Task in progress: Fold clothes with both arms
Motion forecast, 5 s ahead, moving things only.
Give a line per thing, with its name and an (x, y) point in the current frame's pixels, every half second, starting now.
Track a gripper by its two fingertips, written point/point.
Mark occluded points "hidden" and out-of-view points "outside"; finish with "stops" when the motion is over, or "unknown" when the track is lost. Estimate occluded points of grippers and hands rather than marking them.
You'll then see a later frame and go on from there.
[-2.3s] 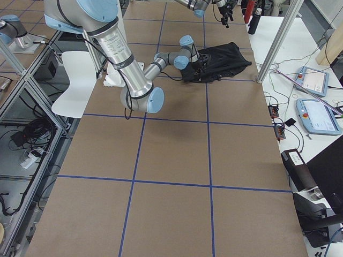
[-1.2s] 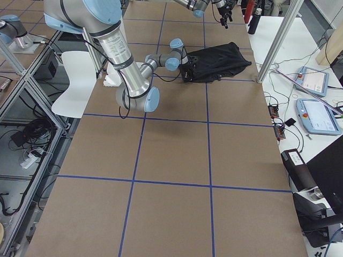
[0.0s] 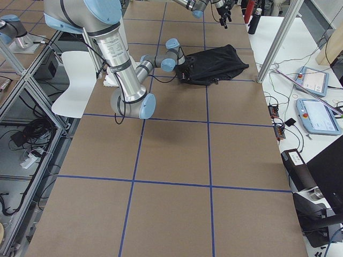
black garment: (211, 66) (203, 69) (194, 72) (188, 74) (185, 75) stops
robot's right gripper: (190, 80)/(190, 81) (173, 78)/(173, 79) (164, 81)/(164, 81) (158, 83)/(158, 83) (156, 81)/(156, 82) (166, 74)/(164, 82) (183, 70)/(182, 77) (190, 73)/(190, 79) (188, 78)/(189, 83) (187, 87)/(189, 91) (187, 89)/(189, 94)

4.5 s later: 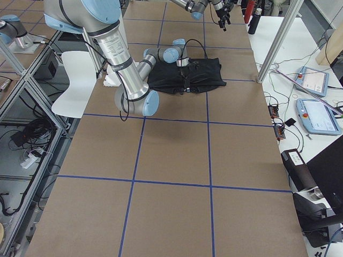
robot's left gripper: (229, 24)/(225, 31) (229, 24)/(225, 31) (221, 30)/(218, 35) (213, 32)/(210, 36) stops
robot's right gripper: (186, 88)/(189, 92) (187, 89)/(189, 94) (186, 75)/(187, 82) (179, 73)/(179, 80) (175, 76)/(174, 81) (170, 78)/(170, 81) (170, 79)/(170, 82) (170, 81)/(170, 82) (170, 85)/(170, 85) (169, 91)/(169, 92) (174, 82)/(175, 88)

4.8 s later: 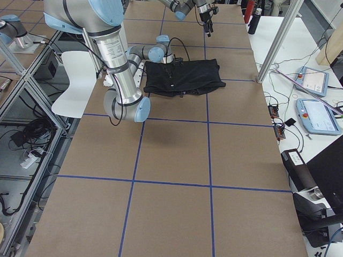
robot's left gripper: (212, 33)/(210, 37) (212, 33)/(209, 37) (212, 33)/(209, 37) (212, 33)/(209, 37) (211, 33)/(209, 37) (209, 35)/(206, 39) (195, 40)/(193, 43) (174, 46)/(173, 49) (161, 53)/(160, 56) (152, 57)/(151, 60) (150, 60)/(150, 63)
robot's right gripper: (172, 85)/(173, 89) (171, 82)/(172, 90) (161, 84)/(162, 91) (158, 88)/(157, 94) (156, 93)/(156, 98) (163, 84)/(163, 90) (172, 74)/(173, 82) (175, 78)/(176, 88) (177, 80)/(179, 90) stops

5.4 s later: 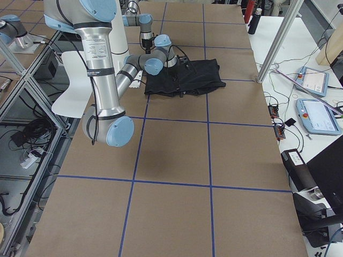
robot's left gripper: (149, 62)/(149, 65) (149, 63)/(149, 65) (150, 63)/(150, 64) (153, 57)/(153, 57) stops
robot's right gripper: (178, 80)/(179, 90) (178, 80)/(179, 90) (178, 80)/(179, 90) (178, 80)/(179, 90) (178, 74)/(176, 84) (173, 76)/(170, 85) (170, 85)/(168, 92) (170, 88)/(167, 93) (169, 88)/(167, 92) stops

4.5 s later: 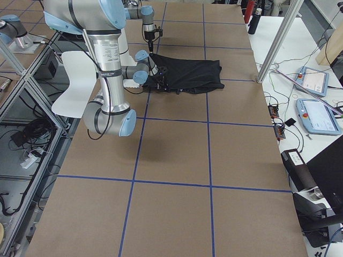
black garment: (184, 75) (184, 74) (185, 74) (185, 73) (193, 74) (202, 75) (208, 76) (211, 76) (213, 76) stops
robot's left gripper: (152, 56)/(152, 56) (152, 56)/(152, 56) (155, 52)/(155, 52) (169, 46)/(169, 46) (187, 42)/(187, 42) (203, 47)/(203, 47) (216, 50)/(216, 50) (225, 53)/(225, 53) (229, 50)/(229, 54) (225, 35)/(222, 40) (224, 32)/(220, 38)
robot's right gripper: (168, 89)/(168, 90) (168, 88)/(168, 89) (171, 84)/(170, 84) (180, 75)/(180, 75) (193, 73)/(193, 73) (204, 77)/(203, 78) (212, 81)/(212, 82) (214, 85)/(214, 85) (218, 75)/(216, 80) (215, 60)/(213, 69) (201, 62)/(202, 67)

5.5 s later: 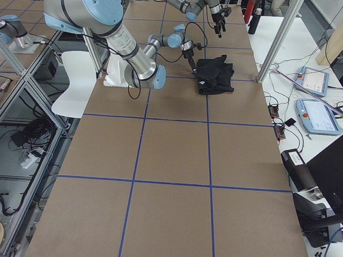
robot's right gripper: (194, 70)/(196, 73) (193, 75)/(195, 76) (198, 74)/(198, 74) (217, 75)/(217, 75) (233, 85)/(233, 86) (236, 79)/(237, 81) (221, 67)/(222, 72) (206, 69)/(208, 72) (203, 70)/(205, 72) (203, 71)/(205, 73) (205, 73)/(206, 73)

